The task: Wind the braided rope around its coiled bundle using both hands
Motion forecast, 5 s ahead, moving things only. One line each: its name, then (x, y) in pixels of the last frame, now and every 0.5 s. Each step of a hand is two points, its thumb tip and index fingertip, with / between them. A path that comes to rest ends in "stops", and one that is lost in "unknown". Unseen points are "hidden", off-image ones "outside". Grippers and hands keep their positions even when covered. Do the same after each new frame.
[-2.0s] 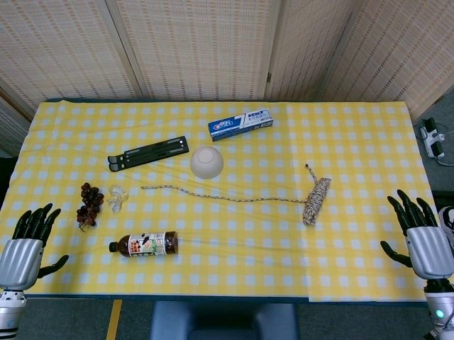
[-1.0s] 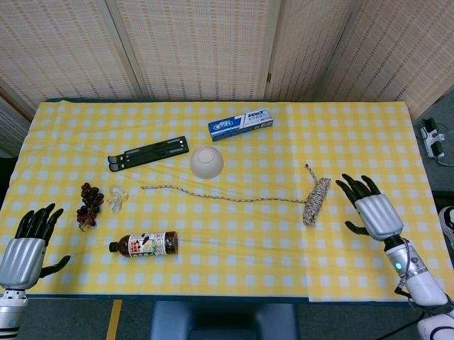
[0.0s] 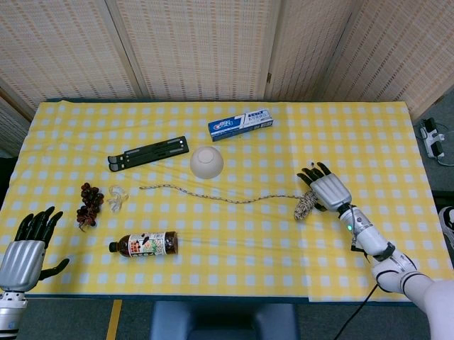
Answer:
braided rope with coiled bundle: (289, 197) (286, 195) (283, 194) (280, 192) (277, 188) (276, 187) (278, 190) stops
left five-fingered robot hand: (68, 259)/(62, 212) (70, 261)/(64, 214) (70, 261)/(64, 214) (80, 248)/(79, 205) (114, 224)/(120, 191) (145, 203)/(152, 179) (155, 192)/(159, 177) (154, 192)/(156, 182) (153, 191)/(155, 185) stops
right five-fingered robot hand: (314, 204)/(297, 174) (314, 203)/(302, 182) (311, 202)/(303, 187) (307, 198)/(301, 186) (301, 193)/(297, 181) (300, 192)/(296, 179) (300, 196)/(297, 183) (301, 195)/(298, 182) (303, 196)/(300, 183) (304, 196)/(300, 184) (300, 199)/(297, 186)

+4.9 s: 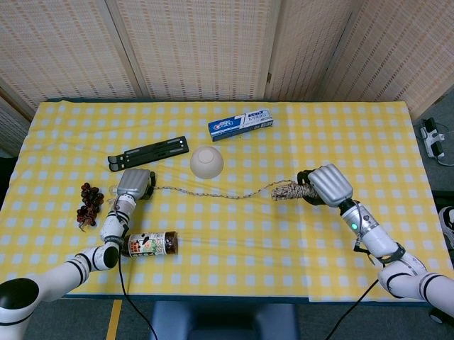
braided rope with coiled bundle: (281, 191) (270, 197) (250, 210) (223, 218) (218, 201) (238, 170) (264, 155) (262, 165) (244, 194) (228, 219) (214, 222)
left five-fingered robot hand: (153, 189)/(154, 186) (155, 182)/(157, 179) (167, 176)/(170, 173) (197, 180)/(201, 176) (203, 191)/(206, 187) (182, 195)/(185, 192) (151, 187)/(153, 184) (139, 182)/(141, 178) (154, 178)/(157, 176) (184, 174)/(188, 171) (216, 183)/(221, 180)
right five-fingered robot hand: (304, 197)/(300, 184) (288, 205)/(285, 191) (263, 219)/(260, 204) (228, 227)/(225, 211) (214, 207)/(216, 187) (237, 173)/(244, 157) (265, 160)/(276, 143) (265, 171)/(276, 151) (252, 204)/(254, 178) (236, 229)/(230, 211) (215, 232)/(212, 214)

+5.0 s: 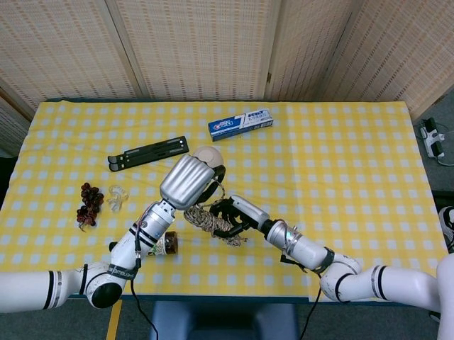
braided rope with coiled bundle: (214, 222) (211, 204) (231, 174) (256, 162) (260, 165) (245, 185) (228, 227) (219, 229) (217, 213) (224, 190) (231, 176)
left five-fingered robot hand: (216, 183)/(221, 180) (212, 193)/(216, 188) (197, 198)/(201, 195) (169, 189)/(172, 186) (162, 188)/(165, 184) (175, 190)/(178, 187) (189, 191)/(193, 188) (211, 193)/(215, 189) (219, 206)/(223, 202) (209, 202)/(213, 199) (199, 199)/(203, 196)
right five-fingered robot hand: (215, 232)/(212, 214) (203, 213)/(208, 193) (228, 181)/(233, 166) (255, 166)/(264, 151) (260, 169)/(269, 152) (249, 191)/(252, 168) (236, 236)/(229, 217) (223, 238)/(219, 220) (211, 224)/(211, 205) (220, 197)/(225, 180) (229, 182)/(236, 165)

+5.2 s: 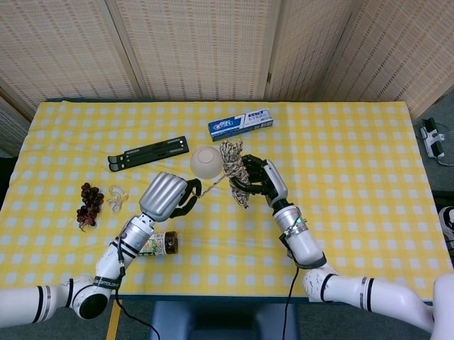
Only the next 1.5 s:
braided rope with coiled bundle: (235, 174) (242, 176) (243, 176) (261, 178)
left five-fingered robot hand: (196, 198)/(199, 195) (189, 194)/(193, 191) (186, 205)/(196, 173) (140, 191)/(136, 156)
right five-fingered robot hand: (232, 179)/(240, 161) (241, 180)/(248, 161) (241, 181)/(247, 162) (260, 183)/(265, 165)

